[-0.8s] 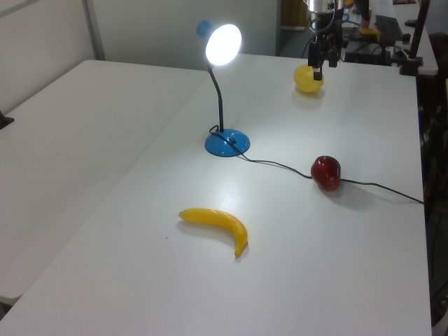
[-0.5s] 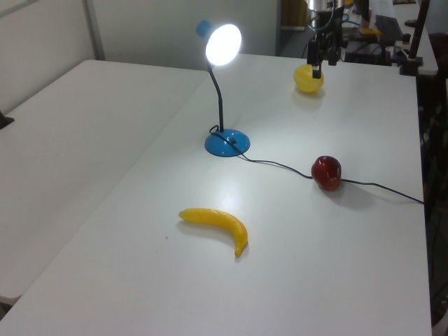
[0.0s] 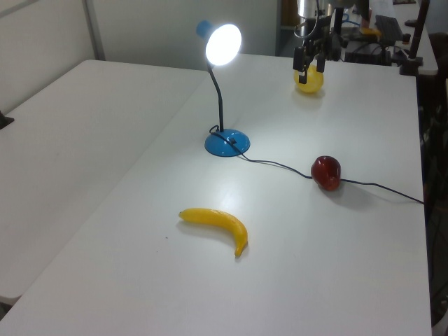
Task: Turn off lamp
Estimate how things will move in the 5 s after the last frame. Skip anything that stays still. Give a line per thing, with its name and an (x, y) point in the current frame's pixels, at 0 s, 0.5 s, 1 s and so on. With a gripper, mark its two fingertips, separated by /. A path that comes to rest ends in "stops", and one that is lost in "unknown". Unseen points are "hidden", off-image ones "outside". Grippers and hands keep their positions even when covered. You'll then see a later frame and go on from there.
gripper: (320, 72)/(304, 83) (295, 91)/(290, 94) (259, 118)/(259, 118) (244, 130)/(244, 130) (235, 137)/(235, 137) (234, 142)/(234, 143) (234, 143)/(233, 143) (248, 137)/(247, 137) (284, 110)/(283, 111) (307, 75)/(298, 84) (319, 60)/(305, 72)

